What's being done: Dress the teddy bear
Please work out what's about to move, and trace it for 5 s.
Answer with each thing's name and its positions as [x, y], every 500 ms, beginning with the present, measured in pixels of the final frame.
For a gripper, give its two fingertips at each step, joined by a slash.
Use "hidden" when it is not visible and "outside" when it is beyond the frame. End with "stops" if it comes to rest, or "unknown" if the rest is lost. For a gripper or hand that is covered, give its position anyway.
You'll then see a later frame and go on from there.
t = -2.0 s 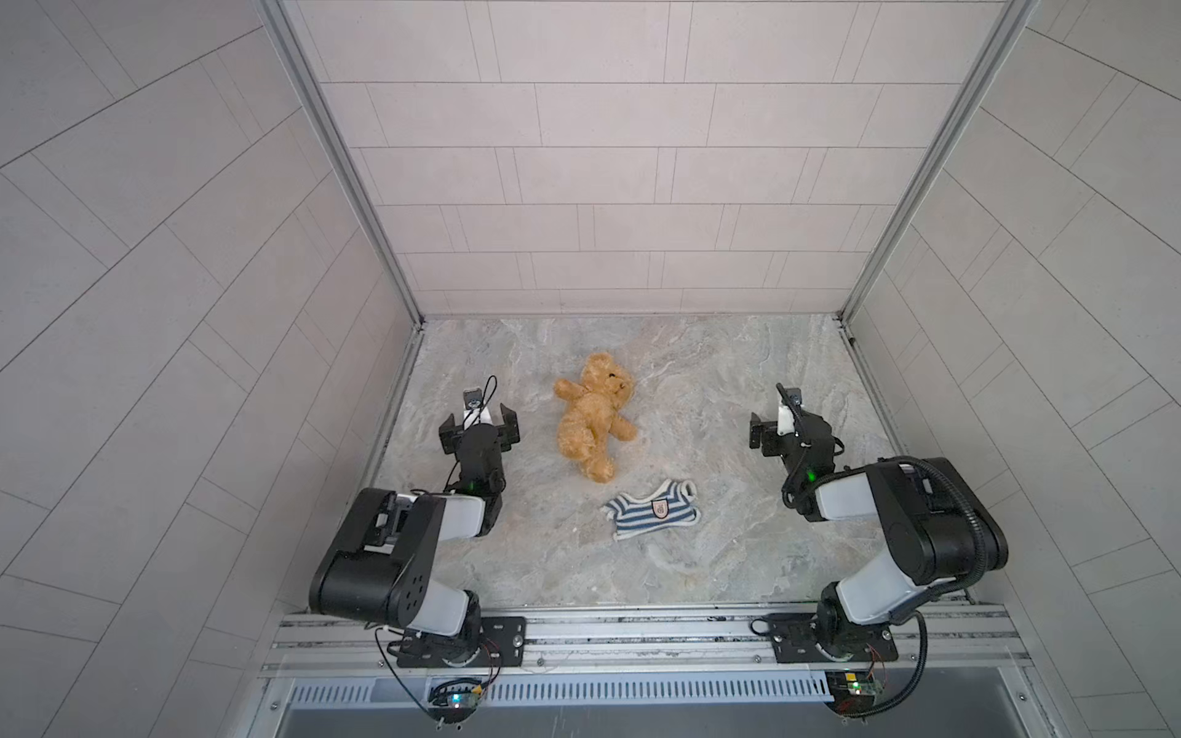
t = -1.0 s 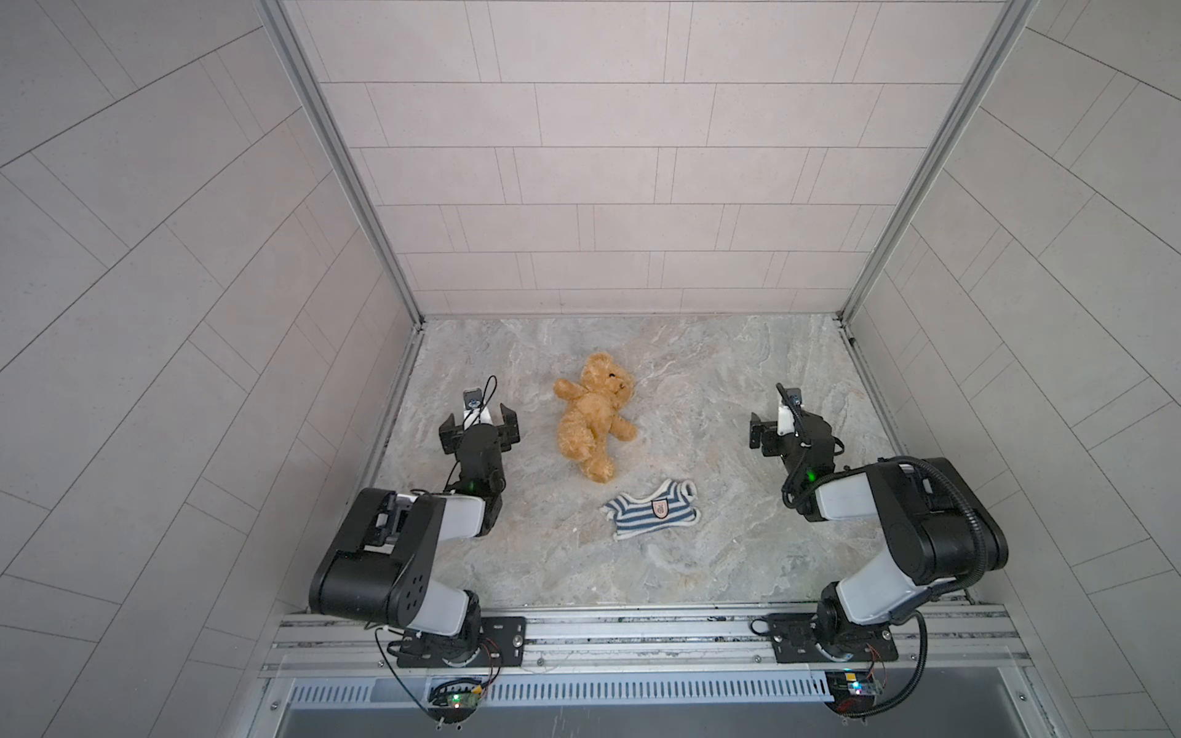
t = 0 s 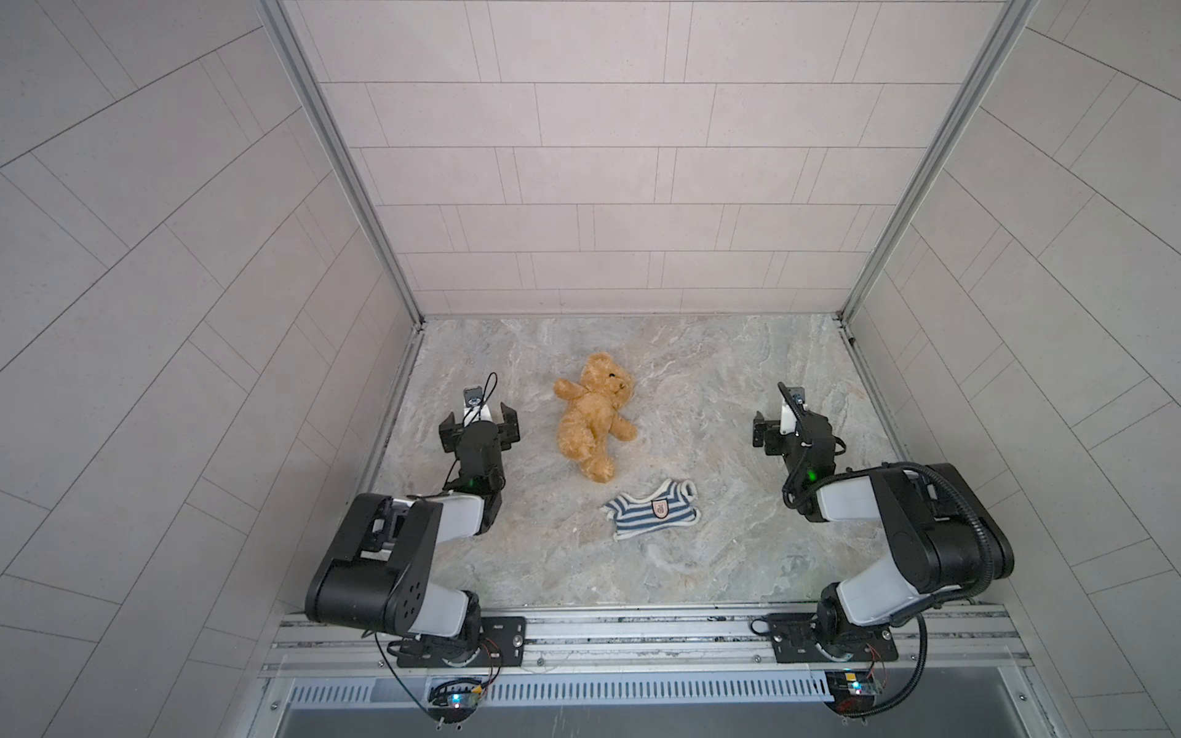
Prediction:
brown teddy bear: [592, 415] [592, 415] [592, 415] [592, 415] [592, 415] [592, 415] [588, 413] [581, 410] [575, 421] [574, 443] [562, 451]
blue and white striped shirt: [653, 511] [653, 511] [653, 511] [653, 511] [653, 511] [653, 511] [654, 511] [656, 511] [676, 506] stops
left gripper: [452, 411]/[502, 402] [452, 405]/[503, 394] [502, 381]/[543, 375] [569, 382]/[601, 387] [597, 396]/[633, 408] [584, 411]/[624, 423] [576, 416]/[607, 426] [570, 420]/[594, 426] [560, 436]/[580, 442] [553, 457]/[571, 463] [543, 464]/[560, 469]
right gripper: [757, 411]/[797, 408] [768, 394]/[810, 391] [752, 397]/[792, 391] [710, 438]/[740, 424] [690, 471]/[713, 452] [677, 490]/[697, 471] [672, 491]/[687, 480] [675, 488]/[684, 483] [696, 487]/[703, 483] [697, 486]/[705, 482] [681, 499]/[687, 490]

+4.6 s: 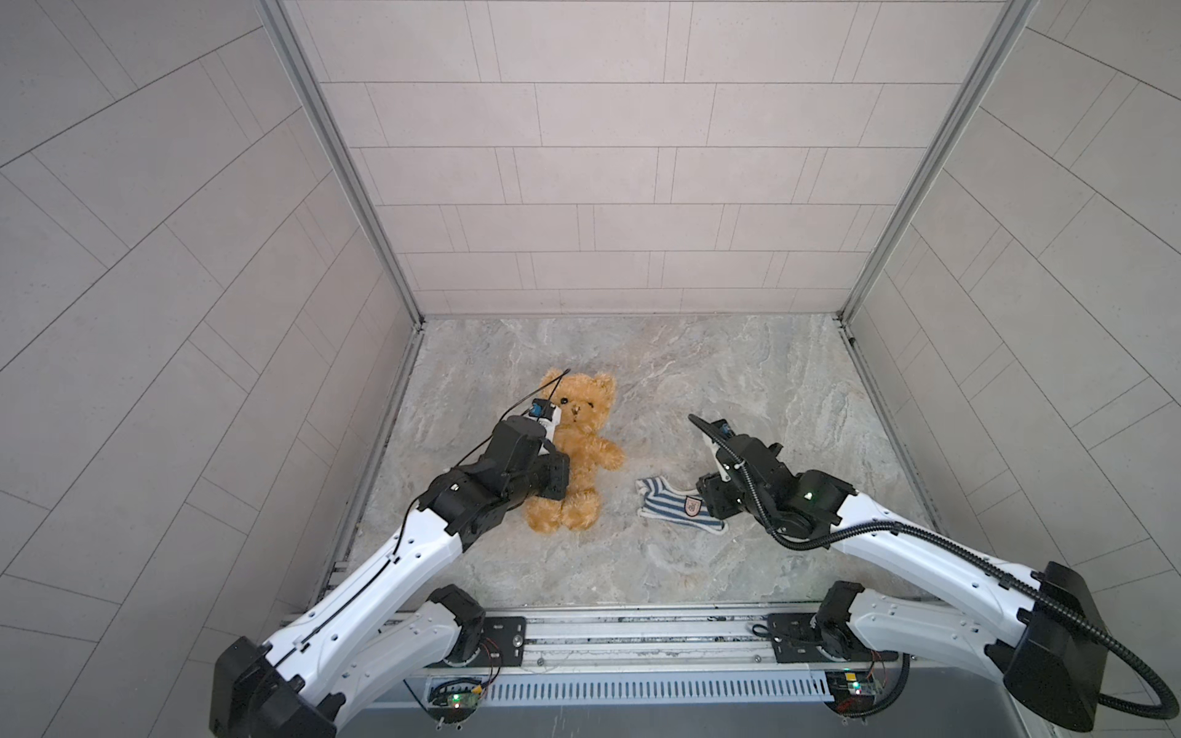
brown teddy bear: [574, 448] [558, 452] [549, 452] [548, 450] [546, 450] [559, 470] [590, 512] [615, 543] [629, 556] [637, 564] [642, 569]
left gripper: [552, 463]/[568, 469] [540, 464]/[556, 469] [533, 463]/[549, 468] [531, 461]/[548, 467] [530, 461]/[546, 467] [541, 478]/[556, 485] [570, 515]/[581, 525] [592, 542]/[600, 554] [606, 552]/[613, 565] [614, 558]/[622, 571] [618, 563]/[625, 577]
right gripper: [697, 485]/[705, 482] [675, 504]/[681, 494] [662, 516]/[667, 501] [661, 516]/[667, 501] [667, 512]/[672, 499] [677, 504]/[682, 494] [688, 493]/[693, 486] [687, 490]/[698, 480] [676, 493]/[692, 477] stops

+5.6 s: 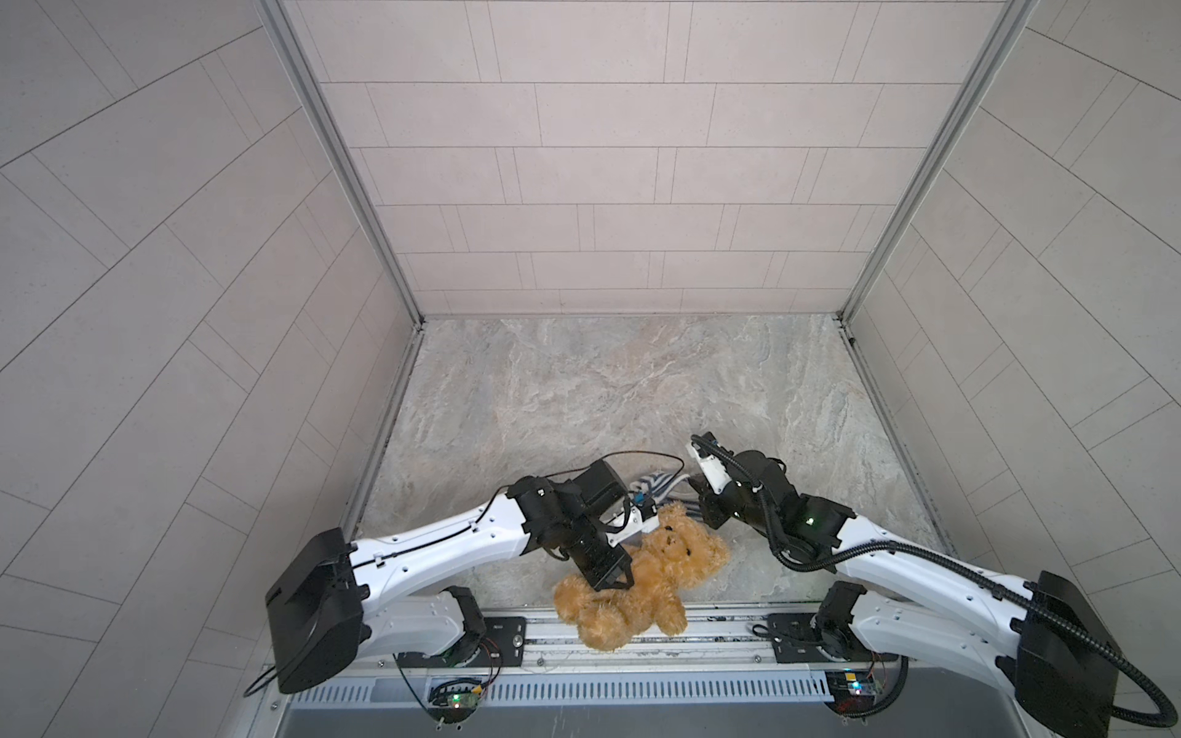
brown teddy bear: [648, 576] [644, 559] [640, 543] [642, 533] [648, 526] [653, 518] [655, 514] [658, 500] [663, 484] stops
blue and white striped shirt: [668, 494] [673, 484] [679, 474] [686, 473] [696, 477] [705, 482] [704, 468] [699, 450] [693, 435] stops
left gripper: [622, 568]/[629, 583] [620, 554]/[628, 567] [619, 539]/[628, 551] [622, 531]/[632, 541] [628, 526]/[639, 536] [635, 522]/[646, 531] [640, 517]/[651, 526] [642, 506]/[653, 514] [643, 494]/[655, 501] stops
right gripper: [677, 500]/[692, 480] [682, 495]/[693, 480] [686, 491]/[694, 481] [684, 485]/[690, 478] [678, 478]/[684, 471] [672, 470]/[677, 465] [661, 471]/[667, 464] [651, 471]/[657, 464] [659, 464]/[664, 458] [694, 443]/[700, 436] [694, 424]/[699, 418]

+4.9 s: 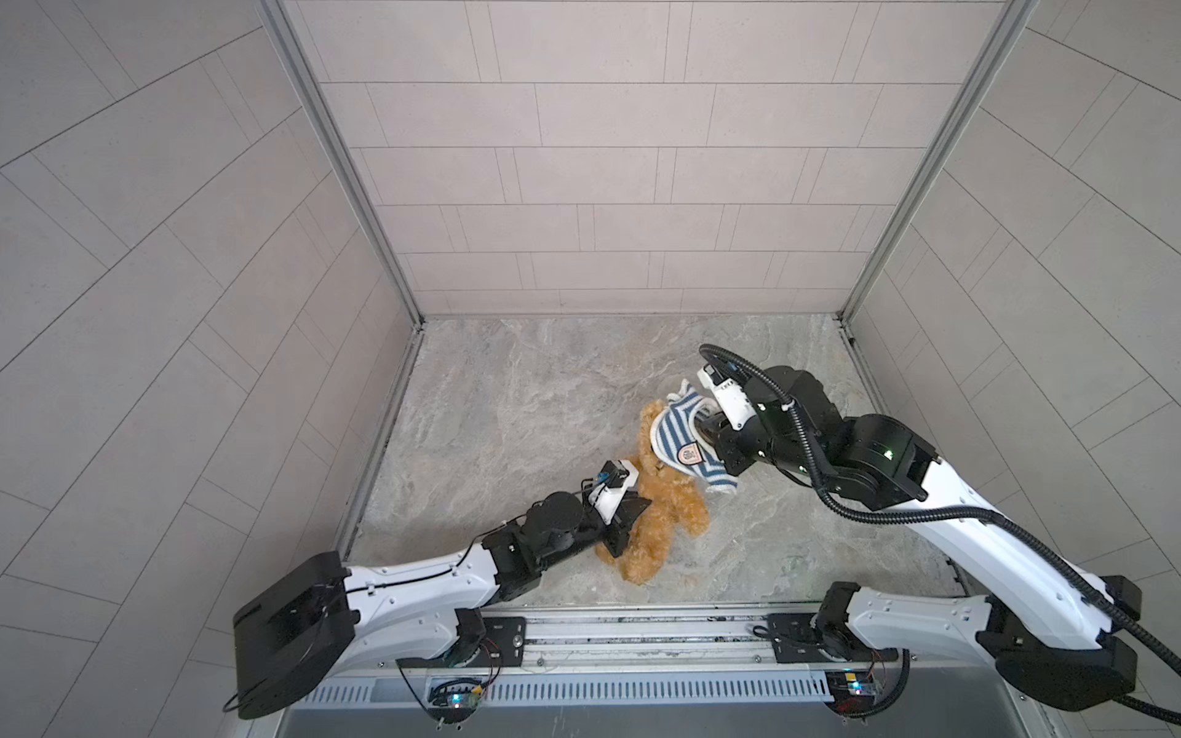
brown teddy bear: [666, 482] [663, 482] [660, 483] [660, 485] [670, 474] [679, 452] [663, 459] [657, 463] stops
blue and white striped shirt: [692, 437] [690, 440] [687, 444] [690, 451] [698, 445] [699, 434] [686, 442] [681, 445] [677, 447] [671, 448] [663, 448]
left gripper: [642, 493]/[653, 500] [638, 494]/[649, 502] [634, 496]/[645, 503] [634, 497]/[645, 504] [633, 484]/[646, 493] [629, 459]/[643, 469] [651, 448]/[657, 454] [657, 445]/[660, 450] [653, 444]/[657, 450] [648, 439]/[650, 444] [630, 438]/[632, 442]
right gripper: [696, 424]/[701, 419] [685, 429]/[691, 422] [675, 435]/[680, 428] [676, 439]/[682, 432] [690, 436]/[696, 429] [698, 436]/[703, 431] [687, 456]/[691, 449] [682, 463]/[686, 456] [679, 467]/[682, 460] stops

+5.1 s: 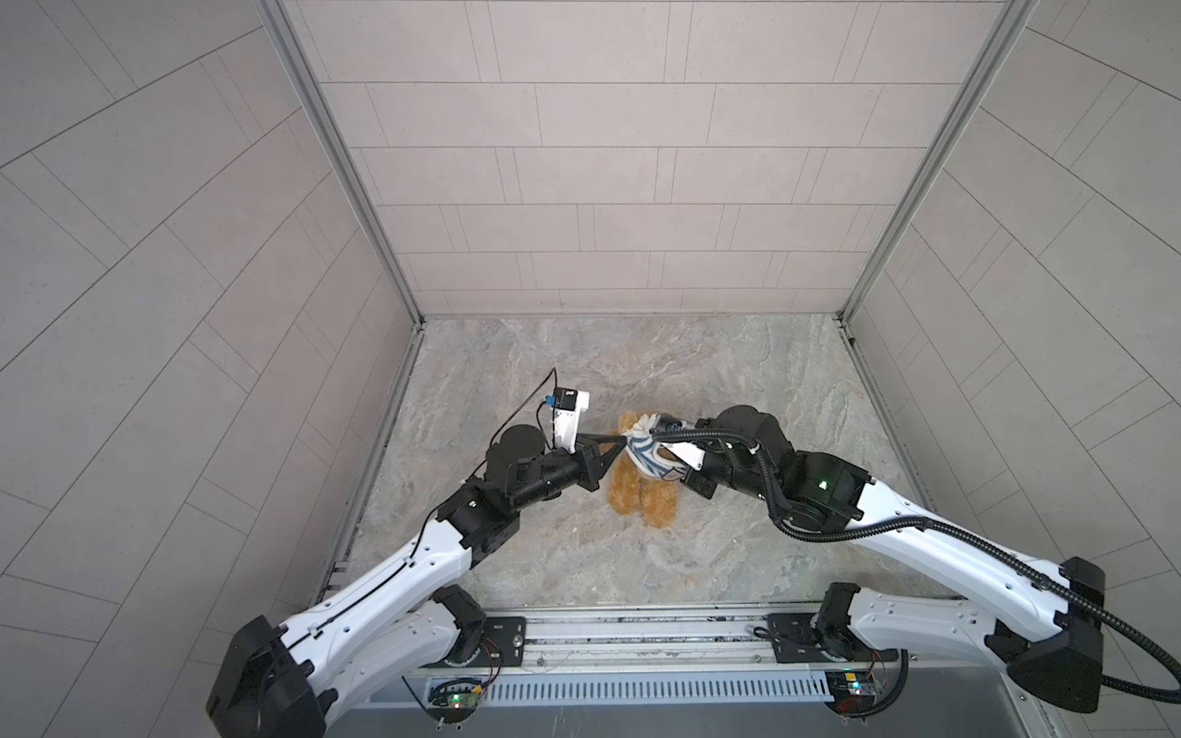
brown teddy bear: [651, 465] [651, 472] [651, 472] [651, 472] [651, 473] [651, 477] [652, 482] [653, 483] [663, 489] [673, 491] [672, 480]
left gripper: [626, 437]/[627, 441] [627, 437]/[629, 443] [649, 444]/[651, 450] [657, 444]/[658, 449] [655, 445]/[657, 450] [637, 437]/[640, 443] [617, 442]/[620, 447] [626, 460]/[629, 467] [636, 471]/[640, 478] [641, 478]/[644, 483] [638, 460]/[639, 465]
right gripper: [672, 470]/[675, 463] [681, 472]/[685, 465] [681, 472]/[685, 465] [681, 472]/[685, 465] [681, 473]/[685, 466] [686, 481]/[689, 473] [694, 491]/[698, 483] [696, 493]/[699, 485] [696, 490]/[699, 483] [691, 484]/[695, 477] [694, 457]/[698, 451]

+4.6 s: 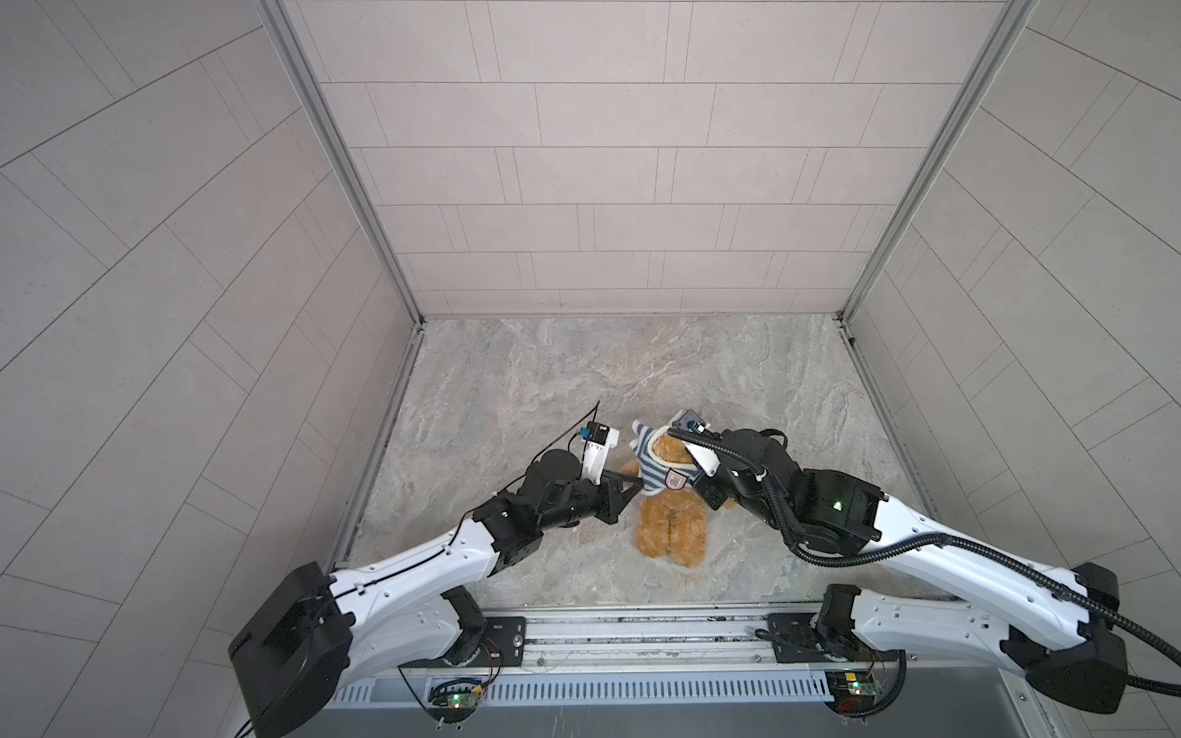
brown teddy bear: [674, 491] [672, 479] [664, 469] [655, 461] [652, 457] [657, 463] [662, 468] [659, 472] [656, 478] stops
blue and white striped shirt: [672, 454] [674, 443] [673, 435] [671, 429] [671, 428] [676, 435] [677, 444] [671, 449] [667, 455] stops
left gripper: [642, 478]/[644, 483] [637, 457]/[639, 462] [635, 443]/[637, 449] [639, 439]/[641, 446] [647, 442]/[649, 447] [659, 460]/[661, 467] [666, 476]/[668, 483] [657, 477]/[660, 485] [636, 476]/[648, 491] [624, 470]/[641, 485] [622, 454]/[631, 465]
right gripper: [690, 483]/[694, 476] [694, 453]/[699, 447] [691, 438]/[697, 432] [686, 434]/[691, 428] [684, 433]/[689, 428] [689, 439]/[694, 433] [689, 444]/[695, 438] [682, 450]/[687, 445] [681, 458]/[687, 452] [687, 468]/[693, 462] [693, 480]/[697, 473]

